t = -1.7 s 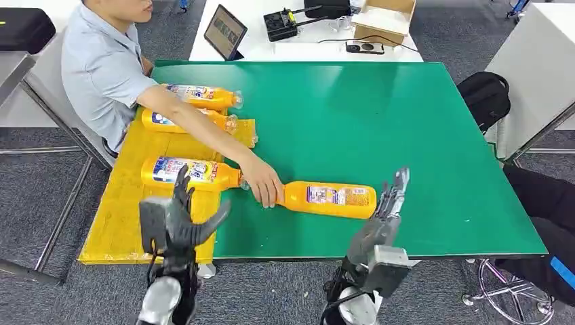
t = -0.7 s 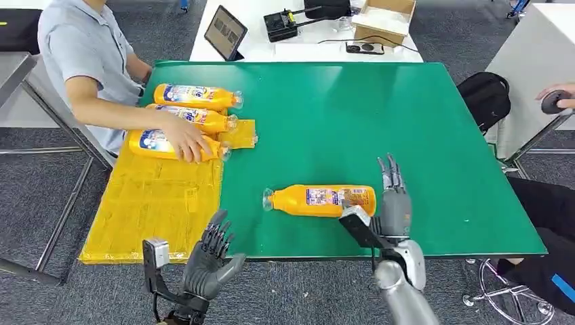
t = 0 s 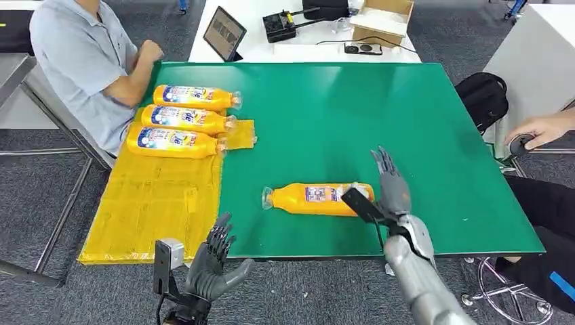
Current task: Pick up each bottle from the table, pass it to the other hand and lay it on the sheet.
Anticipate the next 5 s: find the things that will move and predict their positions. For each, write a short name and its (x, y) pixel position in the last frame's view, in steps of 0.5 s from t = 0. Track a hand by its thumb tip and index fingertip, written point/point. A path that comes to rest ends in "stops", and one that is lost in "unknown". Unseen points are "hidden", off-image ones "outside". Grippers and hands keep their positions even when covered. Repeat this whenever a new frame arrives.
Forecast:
left robot hand: (252, 260)/(227, 214) (252, 254)/(224, 203) (251, 247)/(220, 193) (251, 242)/(222, 187) (252, 248)/(231, 193) (246, 249)/(226, 193) (240, 249)/(223, 194) (236, 252)/(221, 198) (233, 257)/(219, 203) (230, 259)/(217, 205) (228, 258)/(213, 203)
right robot hand: (352, 190)/(373, 151) (330, 198)/(344, 156) (307, 207)/(314, 161) (300, 213)/(300, 165) (307, 217)/(303, 171) (322, 208)/(310, 165) (330, 201)/(316, 158) (336, 200)/(320, 162) (342, 200)/(323, 167) (348, 198)/(324, 165) (351, 203)/(325, 164)
human hand on the right: (526, 146)/(506, 143) (543, 154)/(520, 156) (561, 162)/(535, 169) (571, 160)/(553, 158) outside outside outside outside outside outside outside

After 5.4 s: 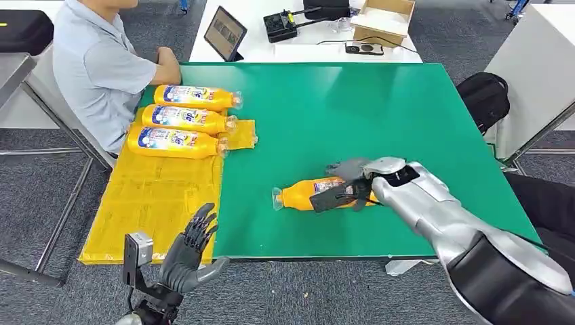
orange juice bottle: (330, 194) (330, 200) (328, 203) (319, 203) (299, 197) (280, 190) (255, 199) (227, 218) (218, 222) (212, 222) (207, 222)
left robot hand: (227, 259)/(212, 204) (224, 257)/(208, 204) (223, 259)/(206, 206) (224, 259)/(204, 206) (234, 258)/(209, 206) (243, 257)/(214, 205) (248, 251)/(217, 195) (249, 242)/(218, 179) (242, 236)/(217, 180) (233, 231)/(215, 186) (224, 226)/(212, 191)
right robot hand: (356, 209)/(325, 171) (346, 220)/(322, 182) (342, 221)/(318, 185) (330, 222)/(313, 185) (307, 219)/(300, 177) (283, 215)/(286, 169) (261, 224)/(264, 177) (240, 242)/(236, 196) (235, 249)/(232, 199) (234, 254)/(235, 197) (234, 258)/(238, 195)

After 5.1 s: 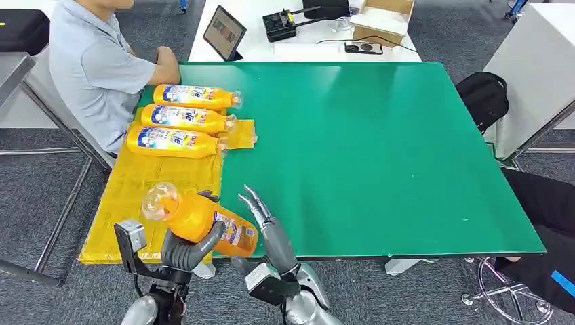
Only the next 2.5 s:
orange juice bottle: (206, 222) (158, 198) (164, 191) (171, 190) (181, 197) (192, 204)
left robot hand: (222, 224)/(212, 192) (183, 203)/(155, 172) (190, 195)/(167, 168) (202, 196)/(183, 167) (221, 211)/(202, 172) (240, 225)/(221, 177)
right robot hand: (234, 259)/(239, 195) (258, 244)/(260, 187) (263, 274)/(257, 212) (268, 292)/(260, 228) (272, 291)/(270, 229) (276, 290)/(281, 230)

